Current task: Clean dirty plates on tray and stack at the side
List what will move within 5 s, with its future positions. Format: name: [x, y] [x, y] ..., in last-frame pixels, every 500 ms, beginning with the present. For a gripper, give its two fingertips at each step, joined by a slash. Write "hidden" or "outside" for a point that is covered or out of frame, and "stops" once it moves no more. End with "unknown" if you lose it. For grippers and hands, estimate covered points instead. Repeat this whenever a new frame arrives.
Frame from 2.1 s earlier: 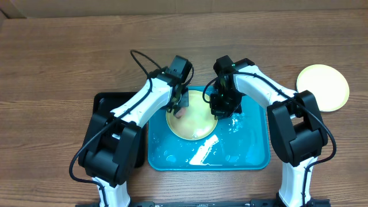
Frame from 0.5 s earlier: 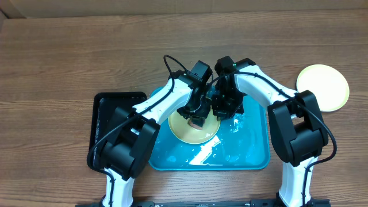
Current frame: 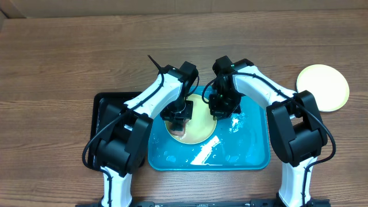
yellow-green plate: [191, 119] [190, 116] [190, 116] [190, 116] [191, 117] [190, 115] [189, 113] [189, 111] [191, 105] [190, 97] [190, 97]
green and pink sponge: [178, 128] [175, 113] [163, 109] [122, 104] [122, 129] [122, 138] stops
robot's left gripper: [177, 122]/[177, 122] [175, 106]/[176, 106] [160, 102]/[160, 102] [117, 97]/[118, 97] [118, 130]/[118, 130] [111, 137]/[126, 130] [106, 137]/[131, 126] [104, 123]/[131, 111] [106, 122]/[133, 110] stops
robot's right gripper: [217, 120]/[217, 120] [216, 120]/[217, 120] [216, 120]/[217, 120] [216, 119]/[216, 119] [217, 120]/[217, 120] [217, 120]/[217, 120] [211, 115]/[217, 115] [215, 113]/[215, 113] [231, 105]/[231, 105] [224, 98]/[224, 98] [216, 100]/[216, 100]

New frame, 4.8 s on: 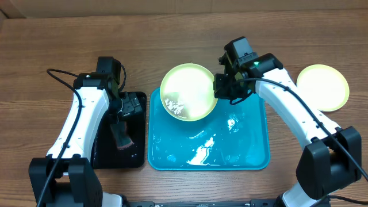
yellow-green plate: [189, 92] [191, 105] [202, 109] [224, 101] [223, 98] [223, 94] [229, 89] [238, 82] [238, 78] [240, 74] [243, 71]
robot's right gripper: [217, 95]/[217, 95] [210, 109]/[210, 110] [237, 123]/[237, 123] [250, 107]/[250, 107] [247, 101]/[247, 101] [247, 96]/[248, 96] [251, 80]/[251, 80] [251, 69]/[251, 69] [245, 66]/[245, 66] [242, 71]/[242, 71] [241, 90]/[241, 90]

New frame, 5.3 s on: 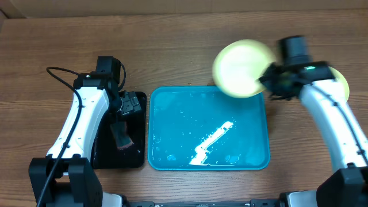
yellow-green plate: [244, 68] [306, 79] [320, 84] [323, 87] stops
robot's left gripper: [106, 121]/[133, 110] [106, 121]/[133, 110] [106, 122]/[133, 112] [105, 123]/[133, 112] [98, 110]/[127, 100] [80, 97]/[117, 88] [43, 162]/[89, 149] [42, 176]/[87, 163] stops
robot's right gripper: [272, 84]/[272, 84] [329, 101]/[329, 101] [338, 106]/[338, 106] [334, 95]/[343, 114] [315, 78]/[327, 92] [274, 57]/[305, 58] [271, 67]/[307, 60] [272, 66]/[308, 59] [269, 66]/[305, 59] [258, 70]/[289, 61] [257, 68]/[289, 59]

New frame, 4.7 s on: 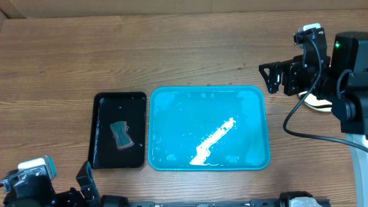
robot's left gripper: [42, 176]/[88, 163] [43, 176]/[88, 163] [43, 175]/[88, 163] [43, 175]/[88, 163] [43, 175]/[88, 163] [43, 175]/[88, 163] [43, 175]/[88, 163] [43, 175]/[88, 163] [43, 175]/[88, 163] [37, 132]/[83, 121] [76, 113]/[113, 109]
robot's right gripper: [257, 69]/[289, 60] [260, 67]/[293, 56] [263, 114]/[299, 98] [257, 122]/[288, 108] [256, 121]/[285, 109] [254, 122]/[281, 114] stops

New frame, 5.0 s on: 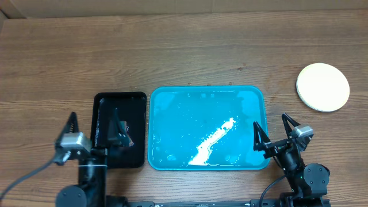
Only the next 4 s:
robot's left gripper: [76, 113]/[113, 109] [86, 114]/[120, 112] [95, 116]/[126, 114] [104, 123]/[132, 120] stops

